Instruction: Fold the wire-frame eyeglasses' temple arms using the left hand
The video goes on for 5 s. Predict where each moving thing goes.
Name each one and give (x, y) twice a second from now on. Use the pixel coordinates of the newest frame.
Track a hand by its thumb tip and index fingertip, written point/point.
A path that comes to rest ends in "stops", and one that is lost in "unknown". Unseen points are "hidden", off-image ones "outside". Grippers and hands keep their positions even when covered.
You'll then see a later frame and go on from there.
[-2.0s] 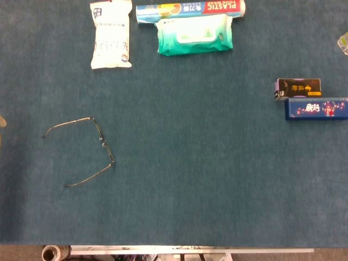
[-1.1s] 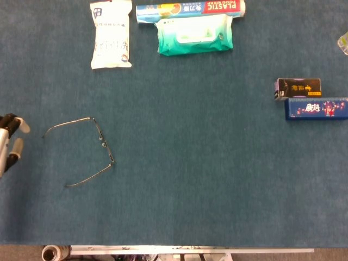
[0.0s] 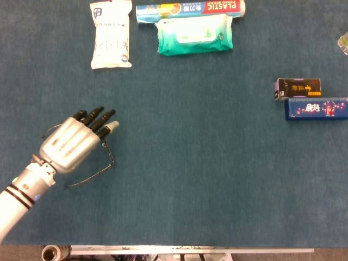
wire-frame eyeglasses: (86, 148) (86, 148) (86, 148) (83, 150) (76, 153) (67, 157) (63, 159) stops
left robot hand: (91, 137)/(117, 123) (101, 136)/(128, 121) (92, 133)/(115, 118) (79, 134)/(98, 120) (63, 136)/(80, 121) (45, 142)/(61, 127) (33, 147)/(49, 132) (26, 147)/(42, 135) (26, 155)/(39, 149) (39, 154)/(51, 150) (47, 152)/(58, 149)

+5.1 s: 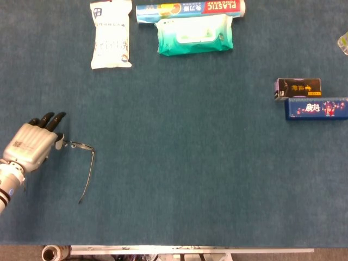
wire-frame eyeglasses: (62, 160) (61, 159) (65, 143) (69, 125) (68, 130) (67, 133) (66, 134) (66, 134) (66, 134) (67, 134) (72, 135)
left robot hand: (48, 151)/(58, 148) (50, 148)/(59, 145) (58, 143)/(68, 141) (64, 140)/(74, 137) (60, 138)/(71, 134) (54, 133)/(67, 123) (10, 101)/(22, 65) (0, 110)/(0, 65) (3, 116)/(2, 67) (20, 115)/(18, 69) (43, 121)/(46, 75)

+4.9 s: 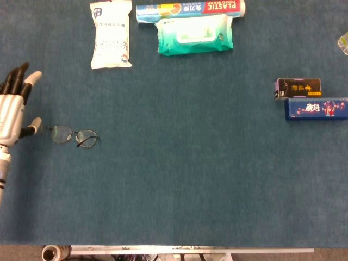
left robot hand: (39, 119)/(40, 73) (58, 126)/(64, 83) (67, 130)/(74, 88) (64, 129)/(72, 87) (61, 129)/(67, 84) (75, 133)/(81, 86) (101, 140)/(114, 95) (97, 132)/(109, 87) (87, 130)/(95, 85) (97, 132)/(107, 87) (93, 131)/(103, 87)

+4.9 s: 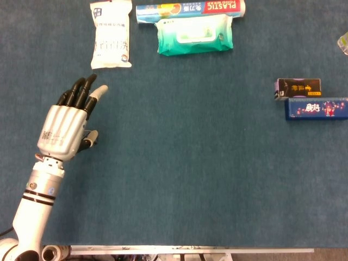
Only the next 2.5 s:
wire-frame eyeglasses: (73, 140) (73, 140) (73, 140) (74, 140) (77, 143) (79, 144)
left robot hand: (95, 132)/(107, 87) (83, 130)/(89, 85) (68, 131)/(71, 86) (59, 133)/(62, 89) (60, 142)/(63, 100) (63, 144)/(67, 102)

